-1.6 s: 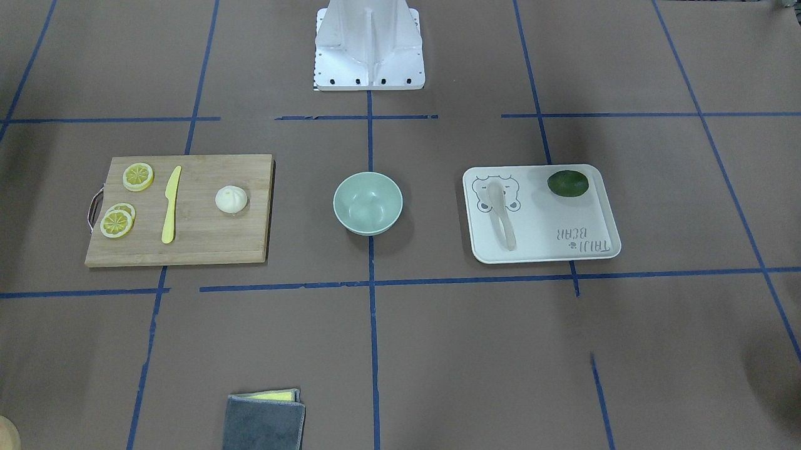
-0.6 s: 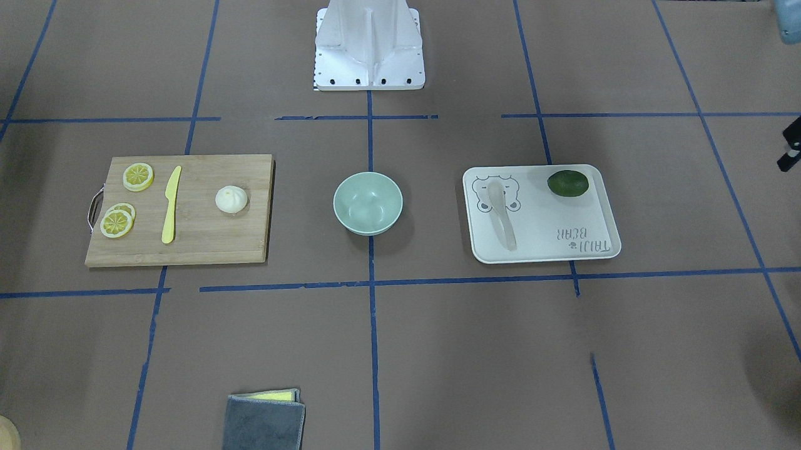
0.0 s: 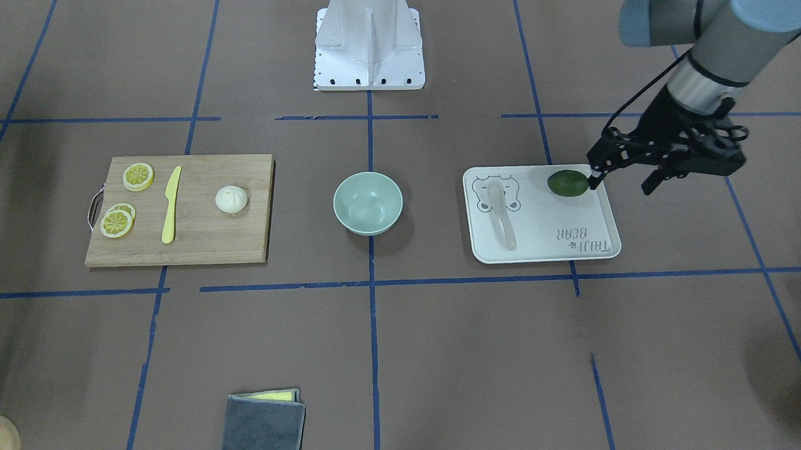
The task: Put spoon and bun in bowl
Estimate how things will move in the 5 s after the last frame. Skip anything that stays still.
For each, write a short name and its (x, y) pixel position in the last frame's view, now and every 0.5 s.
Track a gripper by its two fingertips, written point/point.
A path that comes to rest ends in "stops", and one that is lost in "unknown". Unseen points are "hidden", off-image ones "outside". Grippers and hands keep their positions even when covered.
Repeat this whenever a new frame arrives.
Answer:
white spoon: (502, 211) (502, 211) (502, 211) (502, 211) (502, 211) (495, 206) (483, 199) (472, 191) (447, 194) (420, 199) (398, 210)
robot's left gripper: (643, 193)/(594, 187) (555, 217)/(510, 218) (532, 228)/(491, 230) (524, 229)/(488, 230) (516, 228)/(489, 229) (505, 228)/(498, 229) (510, 215)/(503, 216) (485, 208)/(477, 209) (441, 208)/(433, 209) (428, 216)/(420, 217) (407, 227)/(399, 229)
robot's right gripper: outside outside (7, 198)/outside (34, 199)/outside (38, 199)/outside (41, 199)/outside (66, 201)/(15, 204) (170, 208)/(120, 208) (233, 201)/(186, 201) (248, 197)/(203, 198) (247, 198)/(203, 198)

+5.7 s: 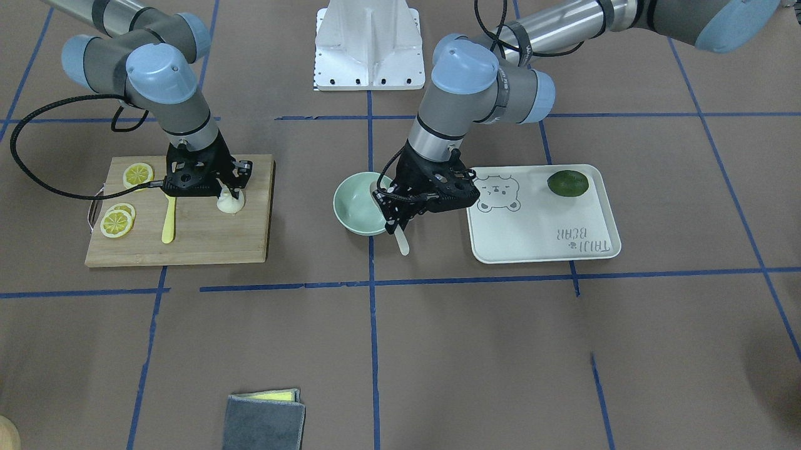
white spoon: (388, 216) (380, 217) (373, 218) stops
round white bun: (230, 199) (233, 196) (236, 193) (249, 191) (302, 190) (329, 193) (355, 197) (377, 200) stops
robot's left gripper: (396, 231)/(388, 232) (382, 230)/(375, 231) (380, 232)/(369, 233) (414, 224)/(374, 229) (487, 217)/(438, 220) (579, 224)/(524, 222) (637, 226)/(578, 224) (692, 231)/(629, 228) outside/(738, 219) outside/(789, 207) outside/(800, 186)
robot's right gripper: (238, 198)/(218, 198) (236, 194)/(229, 194) (233, 190)/(226, 190) (247, 188)/(243, 188) (302, 186)/(298, 186) (364, 197)/(360, 197) (387, 201)/(375, 202) (402, 192)/(359, 195) (396, 181)/(350, 184) (300, 185)/(247, 187) (105, 204)/(44, 211)

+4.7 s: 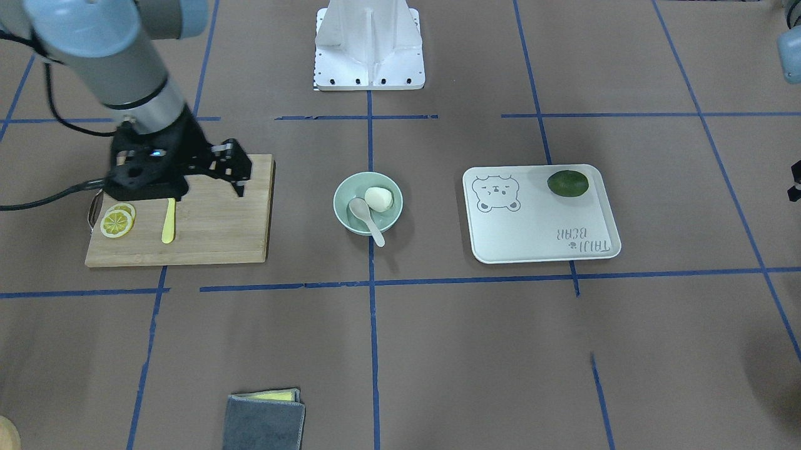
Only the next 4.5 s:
robot's left gripper: outside/(792, 198) outside outside outside stops
robot's right gripper: (244, 193)/(187, 197) (42, 205)/outside outside outside outside stops

